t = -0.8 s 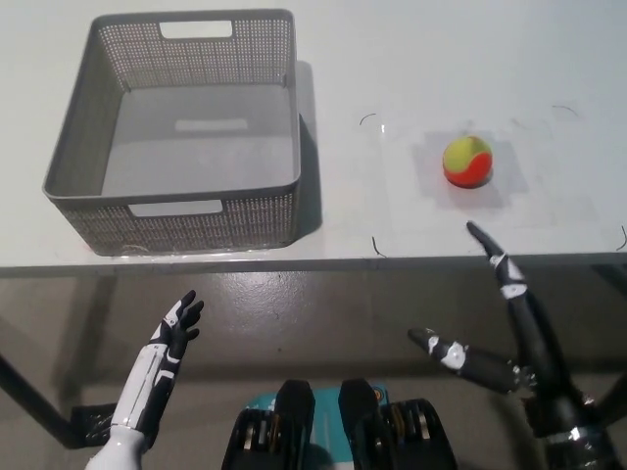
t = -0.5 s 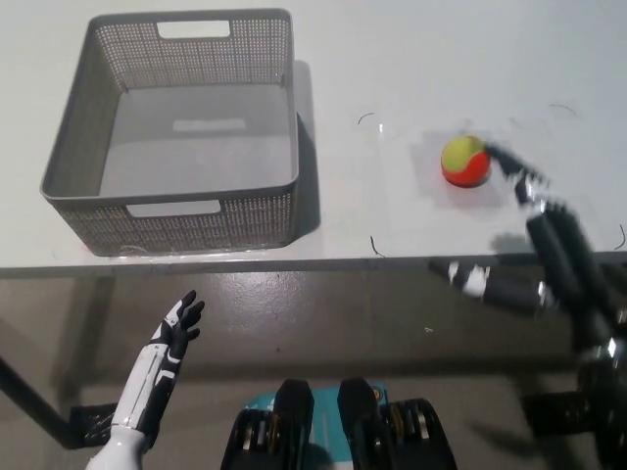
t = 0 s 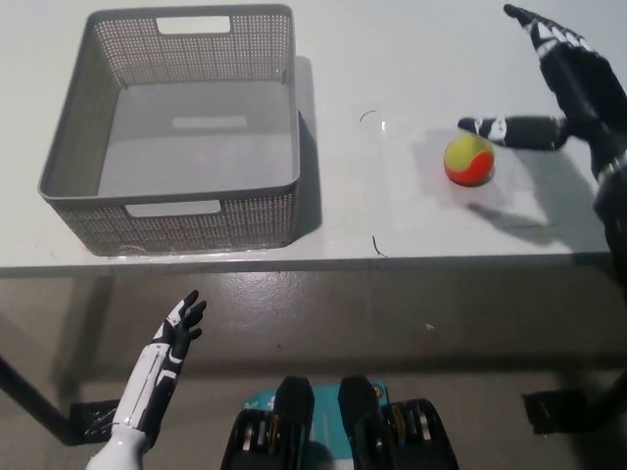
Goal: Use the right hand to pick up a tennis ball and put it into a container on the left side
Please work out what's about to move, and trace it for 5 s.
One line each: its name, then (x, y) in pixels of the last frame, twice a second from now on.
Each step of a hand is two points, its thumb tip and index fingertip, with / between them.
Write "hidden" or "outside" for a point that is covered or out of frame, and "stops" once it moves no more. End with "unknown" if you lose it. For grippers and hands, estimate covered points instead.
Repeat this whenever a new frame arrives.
yellow and orange tennis ball: (468, 161) (468, 161) (468, 161) (468, 161) (468, 161) (469, 158) (471, 139) (456, 88) (378, 23) (250, 10) (150, 64)
left hand: (183, 305)/(197, 290) (186, 305)/(200, 291) (188, 305)/(202, 292) (188, 305)/(202, 291) (188, 305)/(203, 291) (189, 305)/(203, 290) (189, 299)/(202, 285) (188, 295)/(202, 281) (188, 295)/(202, 281) (189, 293)/(203, 279) (196, 285)/(211, 270)
right hand: (458, 123)/(505, 7) (457, 139)/(491, 56) (459, 167)/(493, 100) (458, 179)/(493, 116) (449, 193)/(482, 134) (456, 184)/(474, 131) (458, 163)/(473, 112) (440, 114)/(458, 60) (364, 53)/(379, 3) (242, 40)/(247, 3) (149, 101)/(133, 31)

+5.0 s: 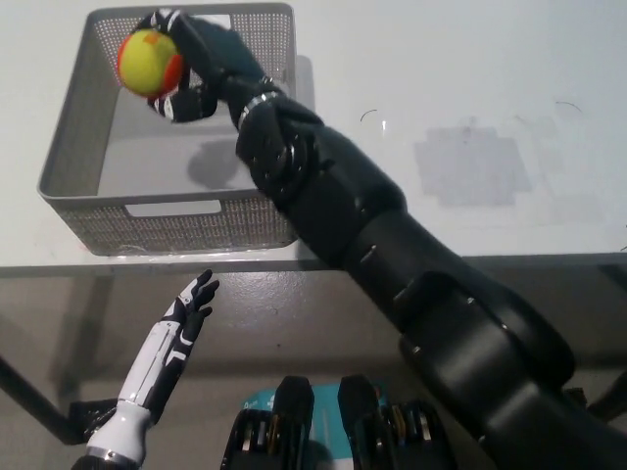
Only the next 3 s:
yellow and orange tennis ball: (150, 64) (169, 122) (181, 179) (165, 164) stops
left hand: (196, 285)/(211, 270) (198, 280)/(212, 266) (200, 273)/(216, 258) (201, 274)/(217, 259) (202, 277)/(217, 263) (203, 299)/(217, 285) (201, 325)/(214, 311)
right hand: (149, 101)/(133, 31) (177, 152)/(156, 93) (178, 164)/(183, 69) (173, 84)/(184, 0) (298, 123)/(336, 15) (408, 274)/(461, 181) (438, 382)/(490, 296)

